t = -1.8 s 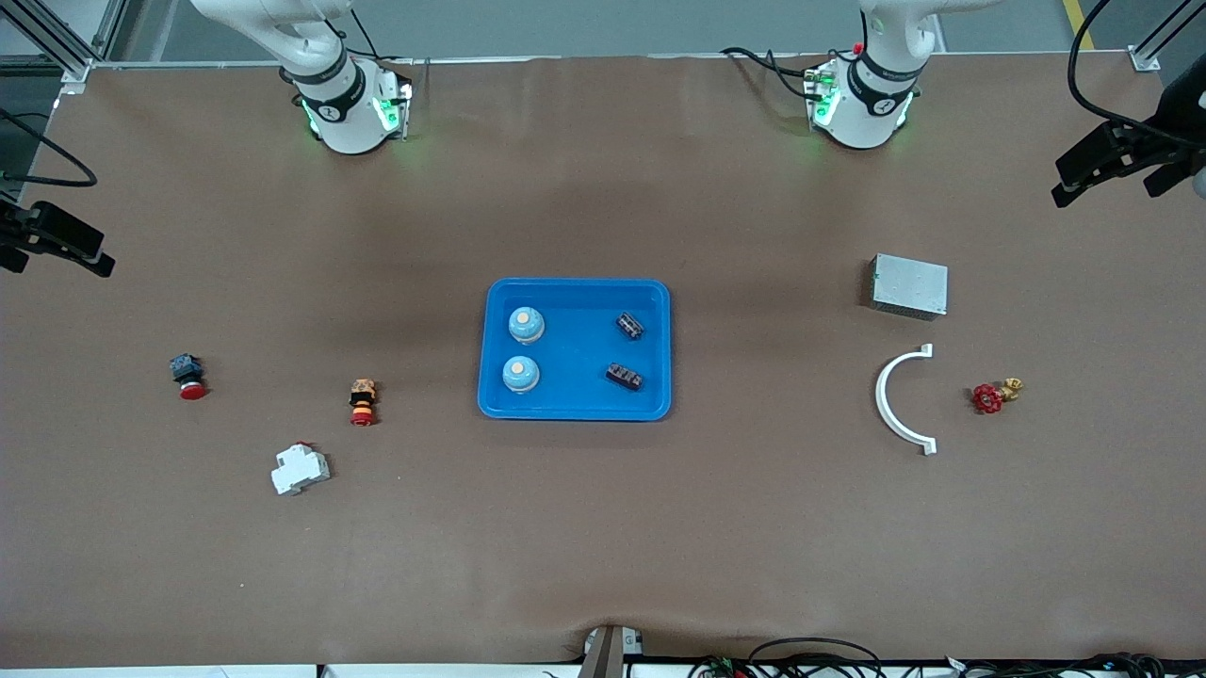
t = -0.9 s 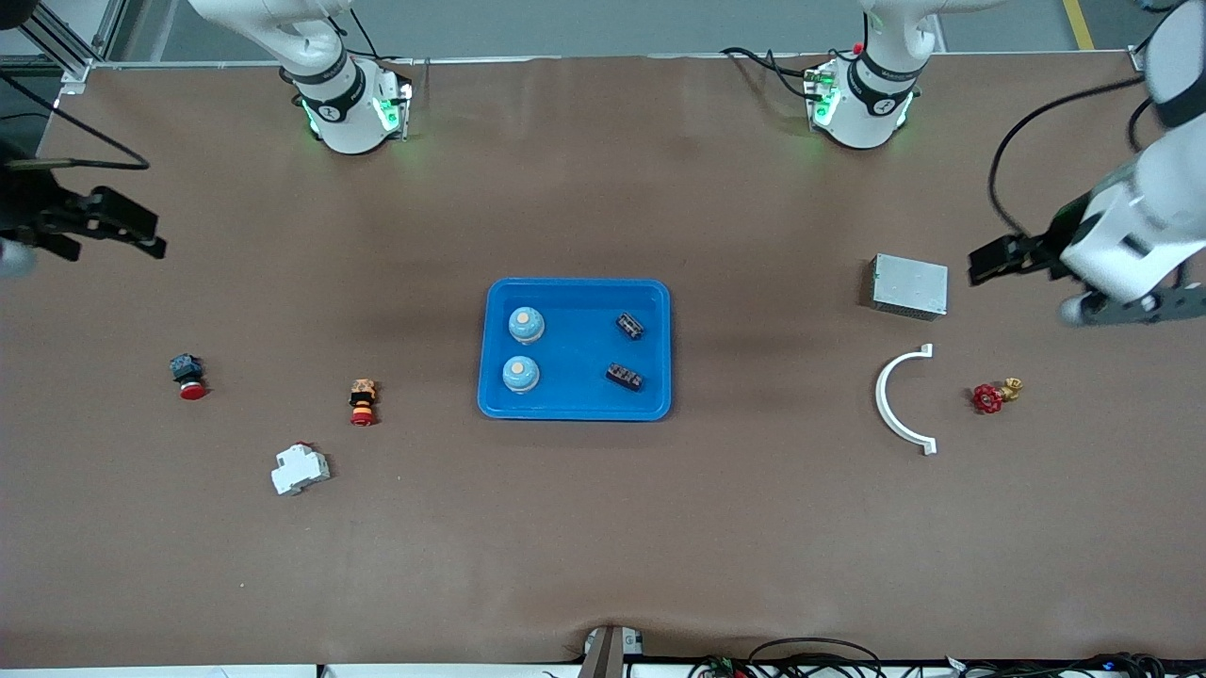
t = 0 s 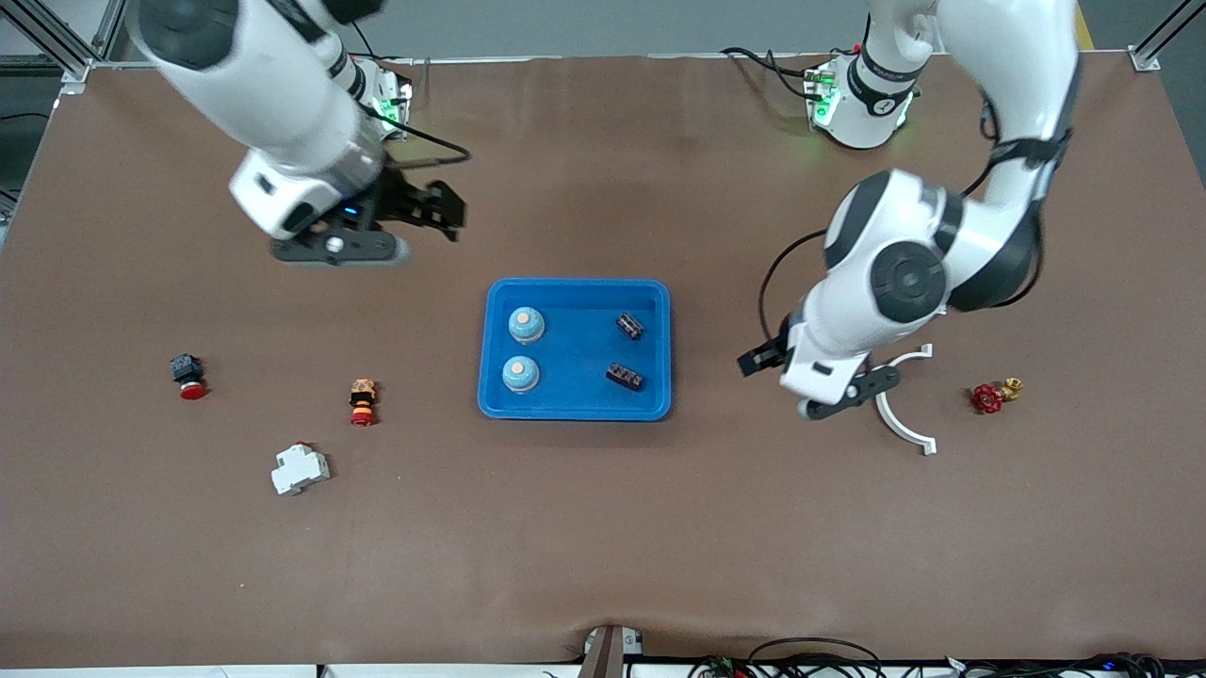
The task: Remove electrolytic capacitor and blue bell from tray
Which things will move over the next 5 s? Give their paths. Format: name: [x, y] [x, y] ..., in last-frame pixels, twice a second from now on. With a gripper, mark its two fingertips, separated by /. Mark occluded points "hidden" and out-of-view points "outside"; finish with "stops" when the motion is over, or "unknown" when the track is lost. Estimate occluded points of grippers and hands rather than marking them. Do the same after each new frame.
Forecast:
light blue bell: [520, 375] [520, 375] [520, 375] [520, 375] [520, 375] [520, 375] [520, 375] [516, 378] [470, 378] [350, 383] [263, 387]
black electrolytic capacitor: [624, 377] [624, 377] [624, 377] [624, 377] [624, 377] hidden hidden hidden hidden [937, 405] hidden
robot's left gripper: [754, 364]/[805, 342] [663, 398]/[694, 370] [625, 401]/[644, 377] [613, 390]/[632, 367] [619, 386]/[629, 373] [651, 397]/[661, 383] [754, 408]/[765, 391] [900, 415]/[909, 399] [940, 418]/[950, 403] [933, 413]/[943, 399] [933, 411]/[965, 373]
robot's right gripper: [380, 234]/[449, 231] [483, 300]/[543, 300] [484, 344]/[538, 347] [488, 368]/[539, 365] [501, 373]/[551, 369] [498, 373]/[547, 368] [499, 367]/[547, 362] [508, 369]/[539, 365] [464, 372]/[498, 364] [321, 382]/[356, 364] [206, 394]/[236, 369]

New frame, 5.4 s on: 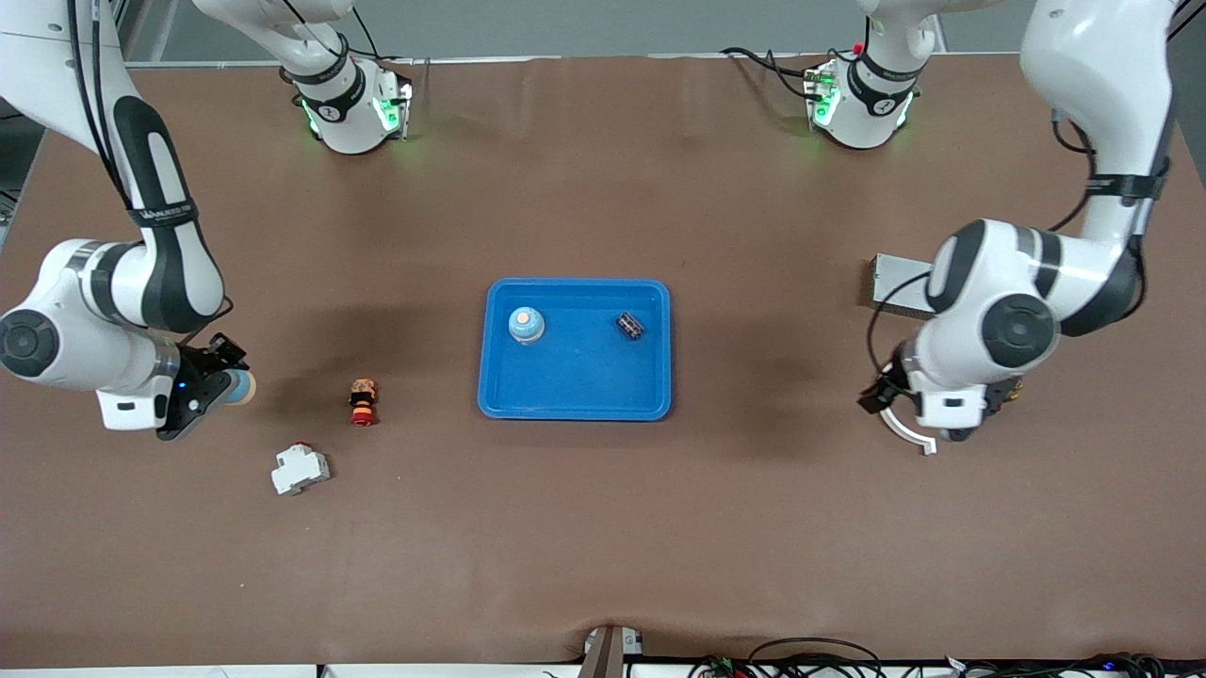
light blue bell: [236, 386] [251, 378] [267, 374] [273, 371] stops
robot's left gripper: [869, 396]/[906, 356] [740, 379]/[774, 337] [625, 353]/[658, 319] [614, 349]/[645, 318] [616, 350]/[641, 325] [634, 357]/[645, 343] [703, 375]/[715, 359] [799, 372]/[813, 357] [834, 408]/[848, 396] [854, 421]/[869, 411] [844, 416]/[860, 407]
robot's right gripper: [216, 392]/[242, 367] [238, 382]/[261, 358] [248, 380]/[271, 355] [252, 377]/[276, 353] [250, 379]/[278, 349] [258, 361]/[293, 327] [290, 321]/[331, 299] [367, 295]/[413, 291] [436, 307]/[481, 310] [487, 311]/[536, 319] [490, 316]/[538, 323]

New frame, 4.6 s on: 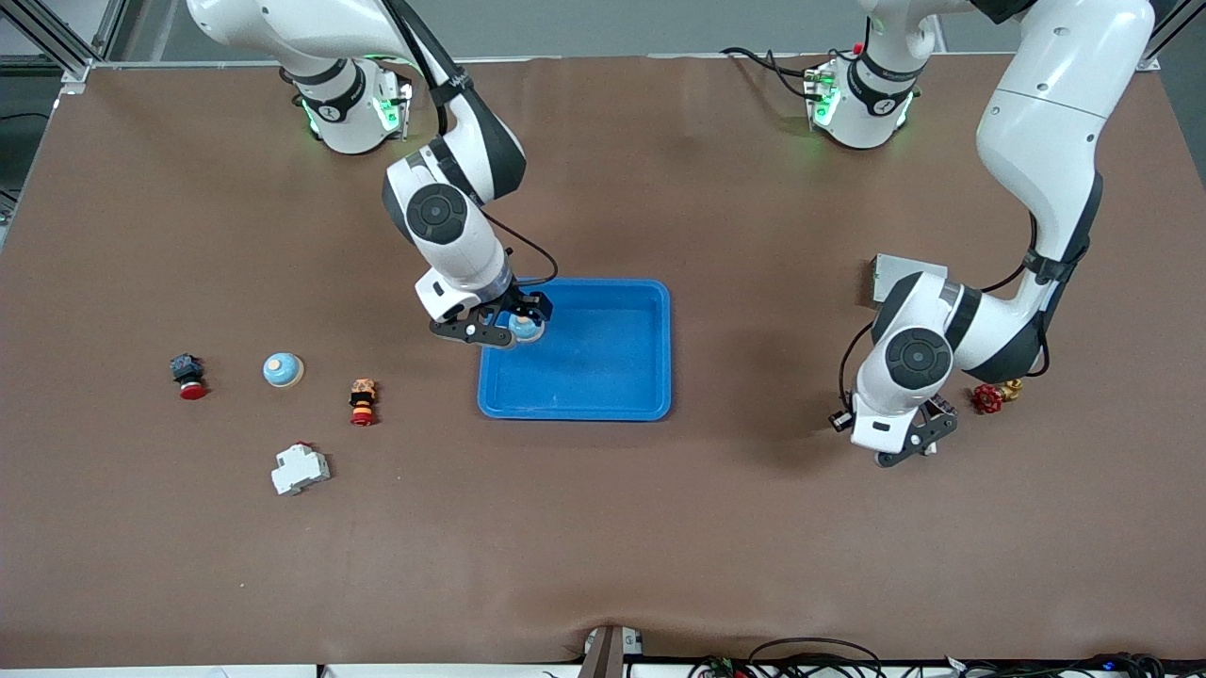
light blue bell: [526, 324] [526, 324] [526, 324] [526, 324] [526, 324] [526, 324] [432, 361] [249, 400] [199, 430] [229, 437] [237, 442]
robot's left gripper: [852, 420]/[868, 410] [843, 416]/[858, 407] [843, 416]/[858, 407] [833, 422]/[867, 403] [869, 425]/[919, 398] [981, 435]/[1043, 409] [1054, 430]/[1122, 402] [1064, 383]/[1136, 363] [1066, 336]/[1148, 327] [1067, 273]/[1153, 264] [1033, 243]/[1120, 237]
robot's right gripper: [489, 312]/[538, 320] [491, 318]/[539, 325] [501, 320]/[548, 327] [506, 321]/[552, 328] [511, 320]/[554, 326] [516, 323]/[549, 327] [417, 356]/[453, 352] [229, 408]/[266, 386] [178, 446]/[211, 419] [212, 444]/[241, 418] [217, 454]/[246, 429]

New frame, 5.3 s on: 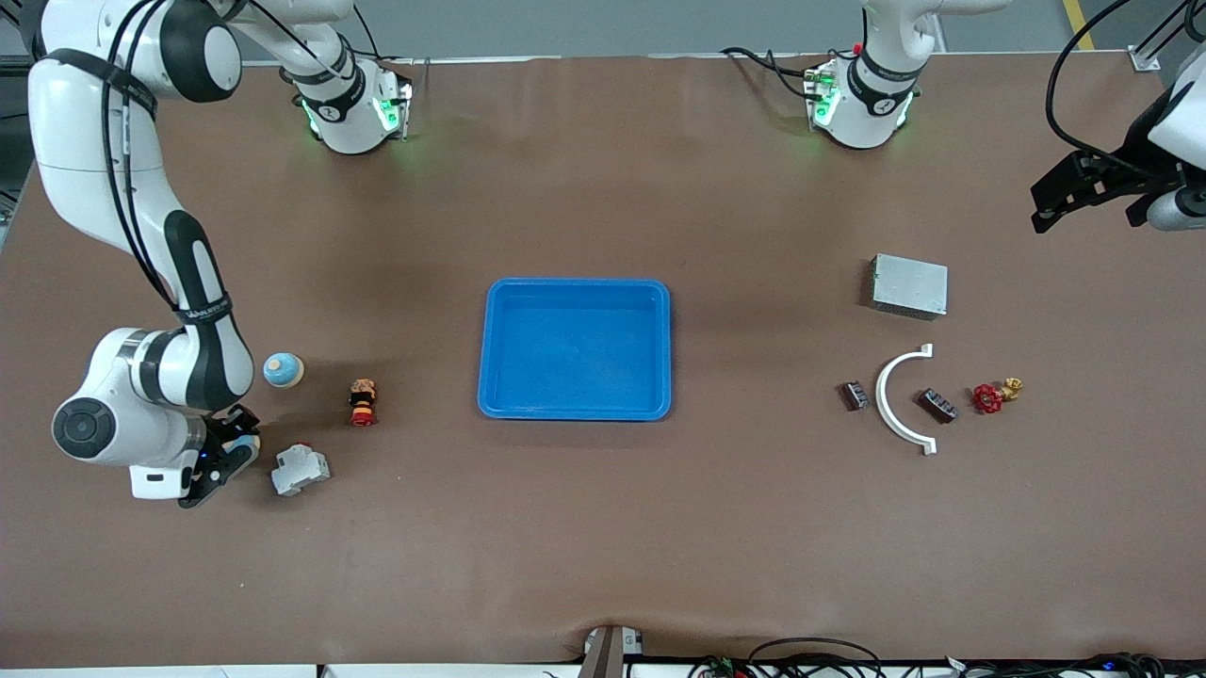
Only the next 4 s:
robot's left gripper: [1038, 228]/[1125, 221] [1035, 246]/[1121, 240] [1037, 249]/[1123, 244] [1051, 251]/[1136, 244] [1051, 251]/[1136, 244] [1049, 251]/[1134, 244] [1046, 251]/[1131, 244] [1044, 250]/[1129, 244] [1027, 245]/[1112, 240]
robot's right gripper: [223, 456]/[252, 432] [219, 462]/[255, 430] [230, 435]/[275, 407] [231, 374]/[285, 359] [149, 315]/[215, 299] [101, 272]/[171, 271] [35, 291]/[118, 287] stops

